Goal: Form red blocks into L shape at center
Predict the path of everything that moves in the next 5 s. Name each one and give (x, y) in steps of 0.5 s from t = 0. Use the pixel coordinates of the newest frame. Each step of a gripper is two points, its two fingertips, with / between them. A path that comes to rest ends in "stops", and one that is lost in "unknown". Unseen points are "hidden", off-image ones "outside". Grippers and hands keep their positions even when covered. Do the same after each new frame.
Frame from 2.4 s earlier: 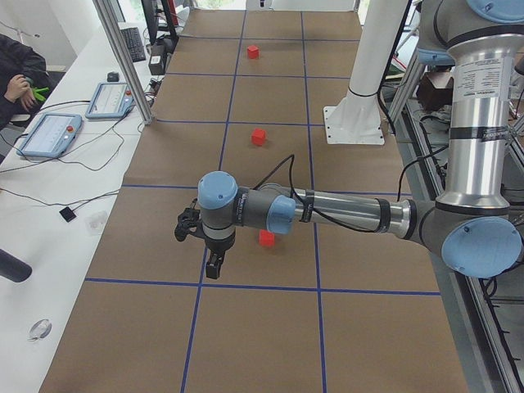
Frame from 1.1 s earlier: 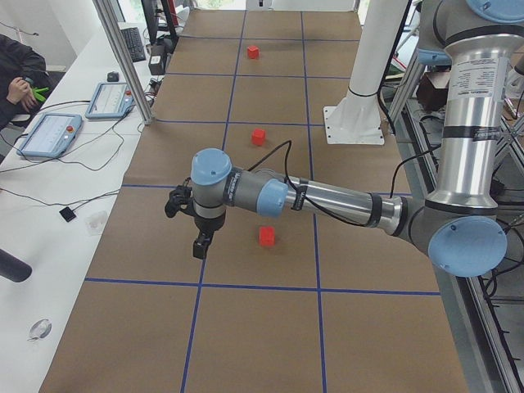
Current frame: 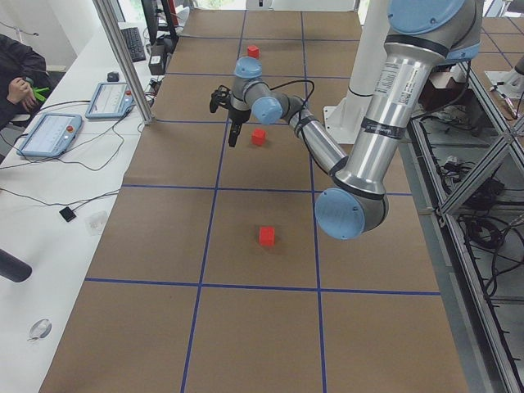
red cube: (259, 138) (259, 138) (259, 138) (259, 138) (259, 138) (259, 138) (259, 136) (258, 124) (255, 119) (251, 117) (249, 118)
robot's left gripper: (232, 146)/(238, 129) (250, 137)/(255, 123) (253, 135)/(259, 122) (254, 136)/(260, 124) (255, 139)/(261, 127) (255, 143)/(260, 131) (256, 142)/(260, 132) (256, 129)/(259, 122) (252, 120)/(254, 114) (249, 120)/(250, 113) (247, 121)/(248, 115)

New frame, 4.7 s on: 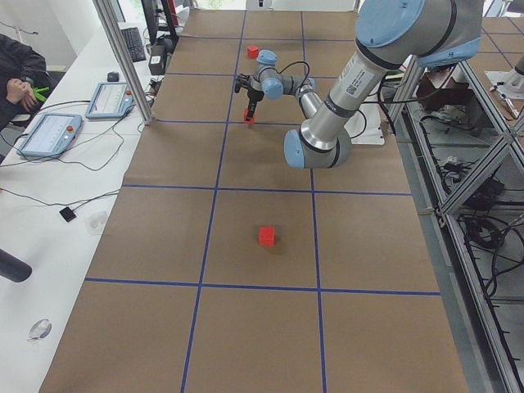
red cube: (253, 52) (253, 52) (253, 52) (253, 52) (253, 52) (253, 52) (253, 52) (253, 52) (253, 52) (247, 52) (240, 52)
robot's left gripper: (248, 121)/(249, 114) (247, 122)/(248, 115) (245, 123)/(247, 114) (238, 112)/(240, 99) (226, 105)/(227, 90) (206, 123)/(209, 107) (196, 145)/(203, 128) (196, 150)/(203, 133) (196, 152)/(204, 134) (197, 152)/(204, 135) (197, 157)/(205, 139)
robot's right gripper: (261, 5)/outside (261, 6)/outside (261, 6)/outside (258, 5)/outside (252, 14)/(250, 9) (257, 28)/(251, 24) (259, 40)/(252, 34) (258, 47)/(250, 42) (259, 51)/(251, 46) (258, 53)/(251, 48) (247, 53)/(243, 49)

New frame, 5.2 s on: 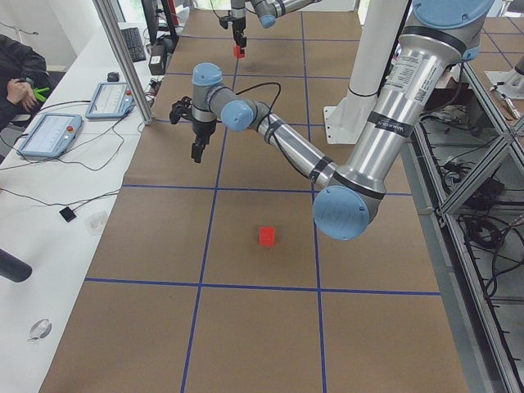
red cube: (238, 52) (249, 70) (259, 89) (263, 103) (262, 114) (260, 117) (259, 118) stops
robot's left gripper: (198, 163)/(206, 146) (196, 181)/(205, 164) (191, 192)/(202, 174) (190, 194)/(201, 175) (190, 195)/(201, 176) (190, 197)/(200, 178) (190, 197)/(200, 178) (190, 198)/(200, 178) (190, 198)/(200, 179) (190, 199)/(200, 179) (194, 210)/(204, 190)
robot's right gripper: (242, 53)/(239, 49) (245, 59)/(242, 55) (260, 86)/(260, 81) (268, 109)/(269, 103) (264, 118)/(265, 111) (263, 120)/(263, 113) (260, 120)/(260, 113) (259, 122)/(259, 115) (258, 122)/(259, 115) (257, 122)/(258, 111) (249, 115)/(251, 104)

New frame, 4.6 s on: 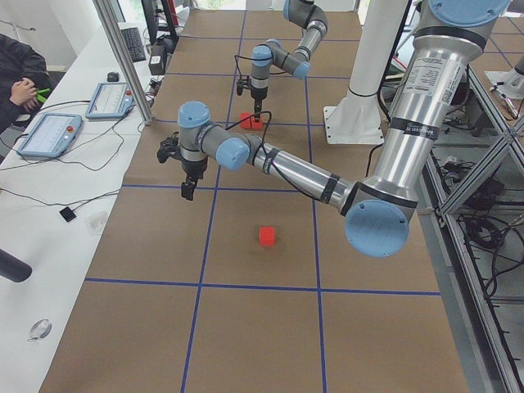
red cube: (267, 237) (267, 237) (267, 237) (267, 237) (267, 237) (267, 237) (267, 237) (267, 236) (264, 228) (252, 195) (240, 162)
robot's left gripper: (190, 199)/(200, 180) (197, 215)/(206, 195) (216, 230)/(220, 207) (239, 239)/(240, 218) (253, 242)/(254, 220) (260, 243)/(261, 222) (265, 245)/(266, 225) (265, 246)/(266, 228) (264, 240)/(265, 228) (246, 209)/(245, 198) (239, 164)/(233, 157)
robot's right gripper: (257, 122)/(258, 110) (246, 112)/(248, 101) (235, 88)/(237, 79) (233, 69)/(232, 60) (234, 62)/(233, 54) stops

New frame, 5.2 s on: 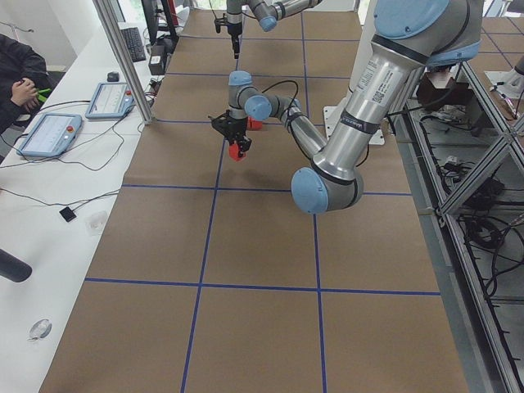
red cube: (237, 151) (237, 145) (237, 138) (238, 132) (240, 128) stops
robot's left gripper: (240, 157)/(232, 151) (234, 144)/(224, 141) (237, 140)/(227, 139) (246, 135)/(236, 134) (245, 131)/(235, 130) (246, 129)/(235, 128) stops

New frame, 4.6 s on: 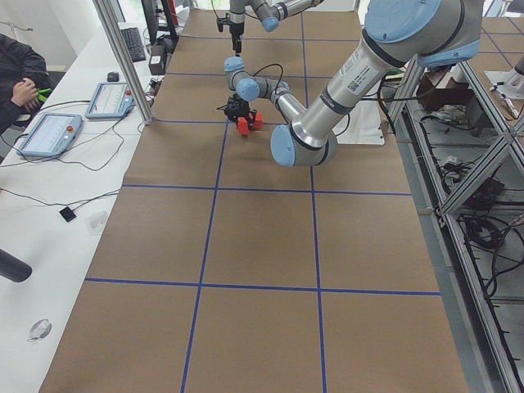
robot's left gripper: (249, 129)/(239, 129) (250, 129)/(240, 128) (253, 128)/(236, 126) (250, 126)/(233, 124) (245, 132)/(227, 127) (238, 164)/(227, 151) (229, 189)/(227, 171) (217, 228)/(225, 206) (213, 261)/(225, 237) (221, 277)/(233, 250) (220, 276)/(229, 249)
robot's right gripper: (237, 58)/(235, 50) (237, 58)/(235, 50) (237, 58)/(235, 50) (237, 57)/(234, 49) (234, 45)/(232, 38) (235, 29)/(234, 23) (243, 15)/(241, 9) (249, 14)/(248, 9) (250, 12)/(250, 6) (253, 9)/(254, 3) (254, 9)/(255, 4)

